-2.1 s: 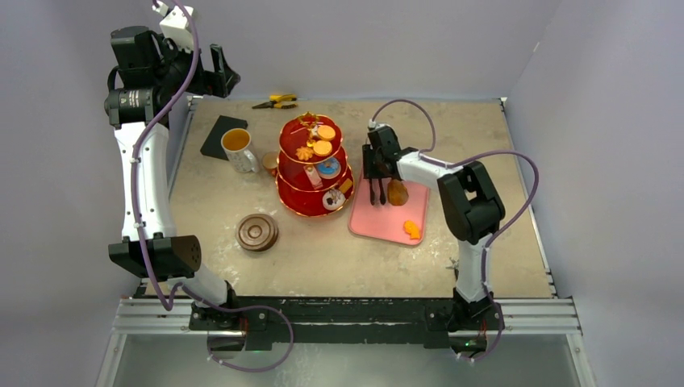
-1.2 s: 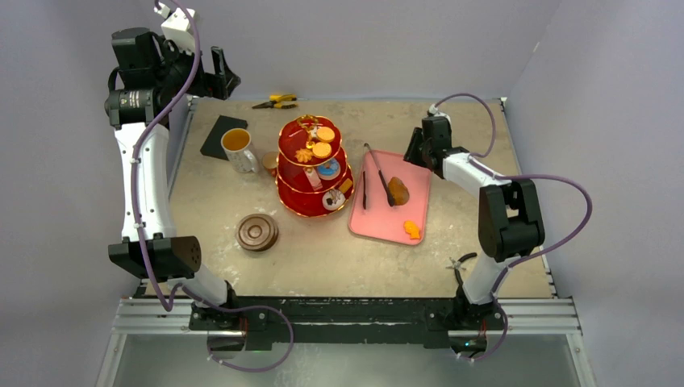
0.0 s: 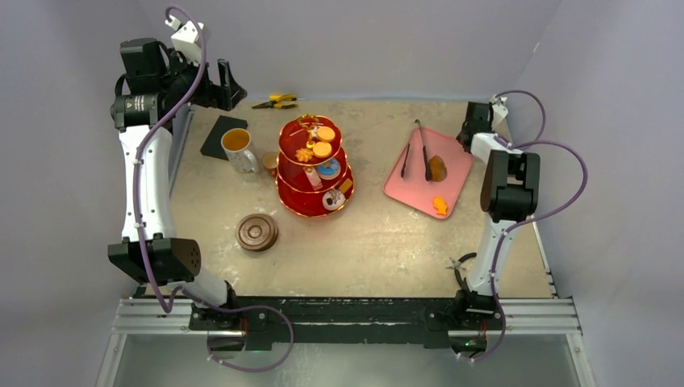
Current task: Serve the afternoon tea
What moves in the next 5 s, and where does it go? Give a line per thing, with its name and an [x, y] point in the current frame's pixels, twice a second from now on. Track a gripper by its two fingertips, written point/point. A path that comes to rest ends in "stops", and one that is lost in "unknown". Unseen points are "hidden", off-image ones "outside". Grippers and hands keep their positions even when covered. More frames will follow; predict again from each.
red three-tier stand with sweets: [314, 168] [314, 168] [314, 168] [314, 167] [322, 159] [361, 128] [355, 124] stops
round wooden coaster: [255, 230] [255, 230] [255, 230] [255, 230] [255, 230] [255, 230] [255, 230] [255, 230] [255, 230] [257, 230] [271, 227]
robot's left gripper: [215, 83]/[246, 92] [217, 86]/[247, 96] [215, 86]/[246, 96] [213, 86]/[245, 96] [212, 85]/[244, 96] [212, 85]/[243, 96] [215, 103]/[245, 114] [213, 111]/[243, 125] [187, 126]/[216, 134] [205, 175]/[222, 195] [220, 209]/[228, 234]
robot's right gripper: [466, 139]/[472, 143] [370, 87]/[394, 80] [314, 129]/[327, 103] [301, 124]/[306, 116] [312, 109]/[313, 108] [350, 78]/[350, 77] [353, 71]/[354, 70] [348, 61]/[381, 46] [247, 190]/[265, 162] [264, 228]/[274, 212] [293, 219]/[301, 211]

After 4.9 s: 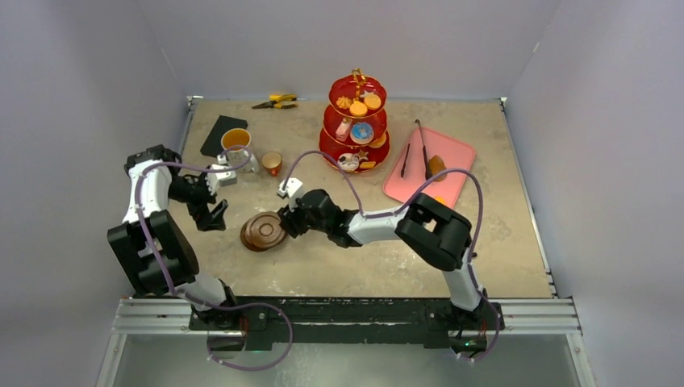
round wooden coaster: [265, 229] [293, 222] [321, 215] hidden hidden [325, 215] [325, 215] [327, 215] [334, 215] [349, 217] hidden
round wooden coaster: [265, 231] [294, 224] [322, 217] hidden hidden [326, 217] [326, 217] [328, 217] [335, 216] [350, 219] hidden
robot's left gripper: [218, 203]/[226, 227] [238, 198]/[243, 226] [242, 190]/[249, 217] [242, 180]/[253, 205] [242, 176]/[253, 200] [241, 174]/[254, 198] [241, 172]/[254, 196] [240, 166]/[253, 191] [239, 164]/[252, 189] stops
robot's right gripper: [282, 223]/[291, 213] [324, 210]/[329, 207] [328, 216]/[352, 203] [311, 222]/[331, 203] [304, 232]/[322, 210] [299, 237]/[315, 216] [293, 222]/[309, 202] [311, 214]/[320, 203] [335, 209]/[341, 205] [357, 211]/[362, 210] [352, 212]/[380, 207]

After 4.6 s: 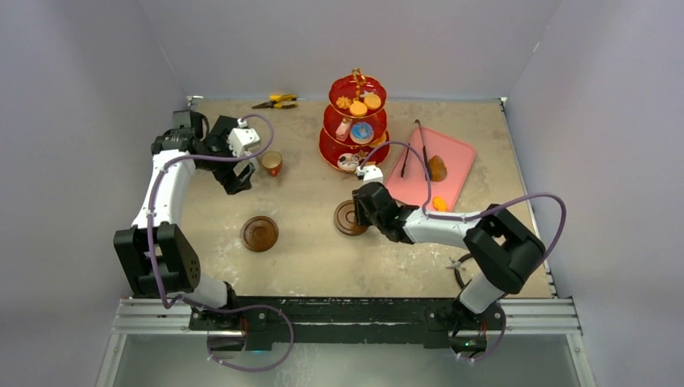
round wooden coaster: [352, 217] hidden hidden [351, 220] [335, 222] [333, 223] [335, 224] [335, 226] [324, 224] [312, 222] [307, 222]
robot's left gripper: [238, 162]/[252, 186] [238, 161]/[252, 186] [238, 161]/[252, 186] [238, 161]/[252, 185] [240, 161]/[253, 185] [287, 188]/[295, 211] [319, 193]/[327, 217] [313, 207]/[324, 229] [298, 203]/[310, 224] [283, 199]/[295, 221] [282, 197]/[295, 220]
robot's right gripper: [356, 212]/[365, 210] [352, 214]/[380, 209] [336, 220]/[362, 212] [315, 228]/[336, 218] [326, 207]/[342, 200] [355, 211]/[356, 211] [354, 211]/[362, 210] [356, 216]/[365, 215] [361, 218]/[369, 218] [366, 219]/[376, 220] [376, 220]/[391, 221]

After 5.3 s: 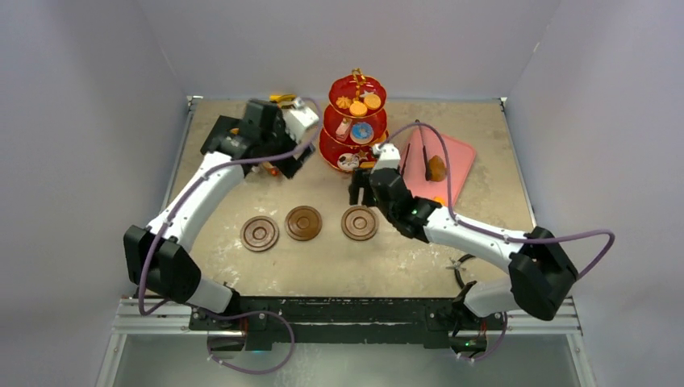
small orange cup: [271, 164] hidden hidden [271, 164] [271, 164] [276, 163] [314, 177] [354, 196] [358, 216] [363, 220] [363, 221]
robot's left gripper: [278, 143]/[300, 166] [190, 116]/[224, 123] [173, 124]/[207, 124] [174, 126]/[207, 126] [176, 130]/[208, 130] [179, 135]/[210, 134] [182, 137]/[213, 137] [188, 139]/[217, 139] stops
robot's right gripper: [350, 188]/[374, 185] [269, 168]/[289, 158] [274, 182]/[289, 174] [276, 176]/[285, 170] [278, 170]/[289, 164] [280, 165]/[281, 165] [301, 163]/[302, 163] [356, 202]/[357, 201] [361, 224]/[363, 223] [366, 230]/[368, 229] [367, 230]/[369, 230]

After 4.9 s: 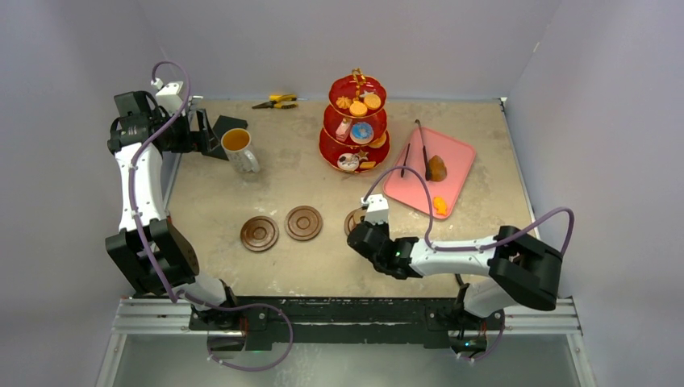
white mug with yellow inside: [239, 150] [239, 150] [239, 150] [239, 150] [239, 150] [238, 150] [239, 153] [259, 158] [285, 190] [296, 205] [301, 211]
robot's right gripper: [367, 230]/[369, 230] [350, 220]/[373, 216] [257, 163]/[280, 146] [251, 176]/[269, 158] [247, 168]/[261, 153] [246, 163]/[255, 155] [248, 158]/[250, 156] [269, 163]/[272, 161] [295, 190]/[299, 187] [307, 209]/[311, 207] [310, 216]/[313, 213]

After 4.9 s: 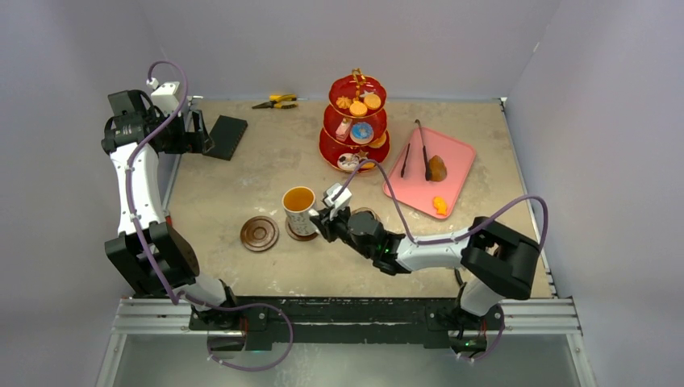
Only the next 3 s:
robot's left gripper: [182, 143]/[213, 143] [183, 143]/[213, 143] [186, 146]/[215, 146] [218, 170]/[244, 172] [228, 179]/[255, 182] [229, 183]/[257, 185] [238, 179]/[267, 183]
robot's right gripper: [311, 216]/[314, 213] [309, 221]/[313, 218] [303, 227]/[327, 208] [395, 155]/[425, 157] [462, 163]/[487, 181] [459, 163]/[486, 177] [448, 164]/[477, 172]

